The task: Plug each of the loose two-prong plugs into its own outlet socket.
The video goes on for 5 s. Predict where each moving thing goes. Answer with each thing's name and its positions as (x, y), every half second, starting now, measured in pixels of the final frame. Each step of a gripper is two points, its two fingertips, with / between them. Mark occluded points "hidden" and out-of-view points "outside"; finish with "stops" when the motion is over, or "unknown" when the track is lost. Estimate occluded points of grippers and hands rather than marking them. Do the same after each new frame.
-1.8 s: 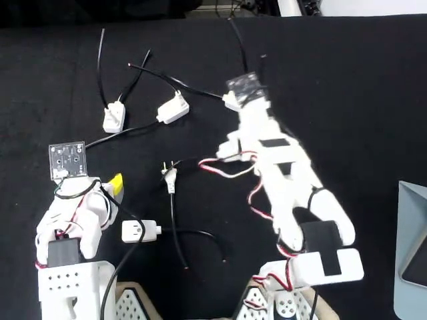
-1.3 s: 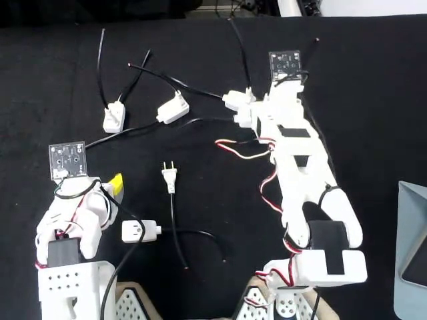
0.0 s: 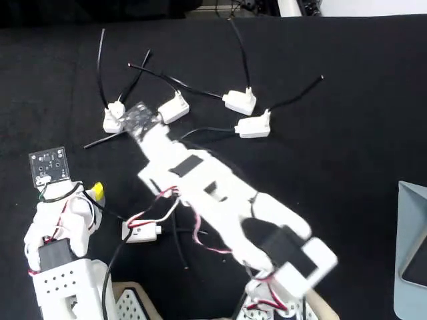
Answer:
white two-prong plug with black cord: hidden (197, 185) (228, 207) (230, 209) (229, 209) (227, 208) (222, 205) (203, 194) (184, 182) hidden hidden
left gripper: (99, 183)/(61, 180) (100, 184)/(62, 181) (100, 185)/(63, 182) (100, 185)/(63, 182) (100, 185)/(63, 182) (101, 185)/(63, 182) (101, 185)/(63, 182) (100, 183)/(62, 181) (99, 181)/(62, 179) (110, 175)/(73, 173) (124, 167)/(88, 166)
right gripper: (161, 180)/(169, 169) (191, 178)/(201, 168) (240, 199)/(251, 190) (230, 210)/(238, 196) (222, 217)/(228, 202) (223, 215)/(228, 202) (219, 212)/(225, 201) (199, 201)/(208, 190) (180, 190)/(190, 179) (168, 189)/(178, 180) (157, 191)/(168, 183)

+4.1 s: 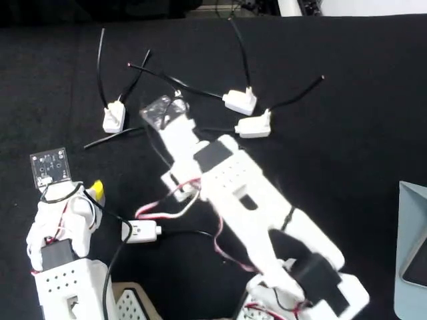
white two-prong plug with black cord: (180, 180) hidden hidden hidden (185, 165) (219, 138) (225, 136) stops
white outlet socket with black cord: (140, 231) (140, 231) (140, 231) (140, 231) (140, 231) (140, 231) (141, 225) (144, 211) (147, 196) (150, 194) (150, 192)
left gripper: (99, 181)/(62, 179) (113, 173)/(76, 172) (126, 166)/(91, 165) (140, 159)/(105, 158) (141, 191)/(116, 182) (141, 237)/(139, 214) (149, 243)/(149, 215) (149, 227)/(152, 201) (149, 212)/(154, 187) (159, 203)/(154, 183) (165, 194)/(152, 178)
right gripper: (176, 187)/(187, 177) (166, 189)/(176, 180) (155, 191)/(166, 183) (145, 193)/(155, 186) (180, 169)/(192, 163) (213, 142)/(226, 139) (218, 140)/(232, 137) stops

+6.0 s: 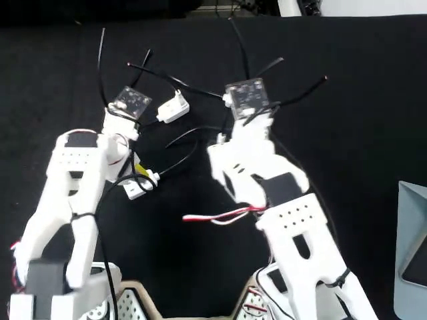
white two-prong plug with black cord: (221, 141) (176, 160) (146, 172) (173, 155) (182, 153) (186, 152) (186, 152) (170, 169) (165, 170) (162, 168) (162, 167)
white outlet socket with black cord: (141, 184) (141, 184) (141, 184) (141, 184) (141, 184) (152, 180) (171, 173) (171, 173) hidden hidden hidden
left gripper: (149, 177)/(131, 168) (127, 181)/(106, 172) (112, 186)/(90, 176) (125, 193)/(106, 181) (121, 190)/(101, 178) (129, 184)/(109, 172) (146, 177)/(125, 164) (128, 181)/(103, 170) stops
right gripper: (214, 145)/(228, 141) (170, 165)/(183, 160) (140, 177)/(153, 171) (166, 159)/(181, 155) (175, 156)/(190, 153) (179, 155)/(193, 152) (179, 155)/(193, 152) (163, 173)/(177, 168) (158, 174)/(172, 169) (155, 173)/(169, 167) (154, 172)/(168, 166)

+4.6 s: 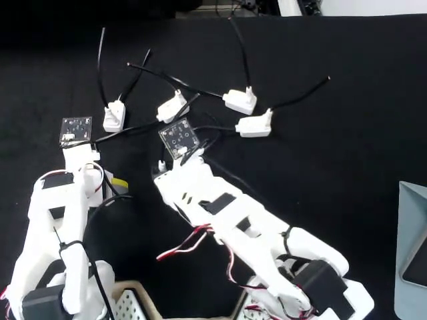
left gripper: (128, 185)/(102, 173) (128, 185)/(102, 173) (128, 185)/(102, 173) (128, 185)/(102, 173) (128, 185)/(102, 173) (128, 185)/(102, 173) (128, 185)/(102, 173) (128, 185)/(102, 173) (128, 185)/(102, 173) (128, 184)/(102, 172) (110, 178)/(85, 170)
right gripper: (155, 173)/(169, 167) (154, 172)/(168, 166) (156, 165)/(170, 161) (151, 166)/(165, 160) (153, 171)/(168, 166) (155, 177)/(170, 172) (155, 179)/(170, 174) (158, 180)/(172, 173) (163, 180)/(176, 171) (174, 167)/(188, 157) (190, 163)/(210, 152)

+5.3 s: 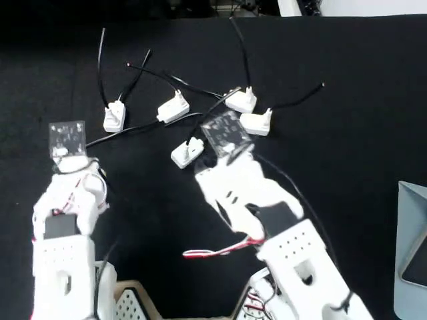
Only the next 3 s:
left gripper: (97, 173)/(73, 169) (103, 179)/(84, 174) (107, 184)/(93, 180) (106, 194)/(95, 192) (104, 205)/(97, 203) stops
right gripper: (199, 165)/(223, 153) (220, 180)/(246, 170) (242, 195)/(266, 188) (261, 203)/(277, 199) (272, 205)/(280, 203) stops

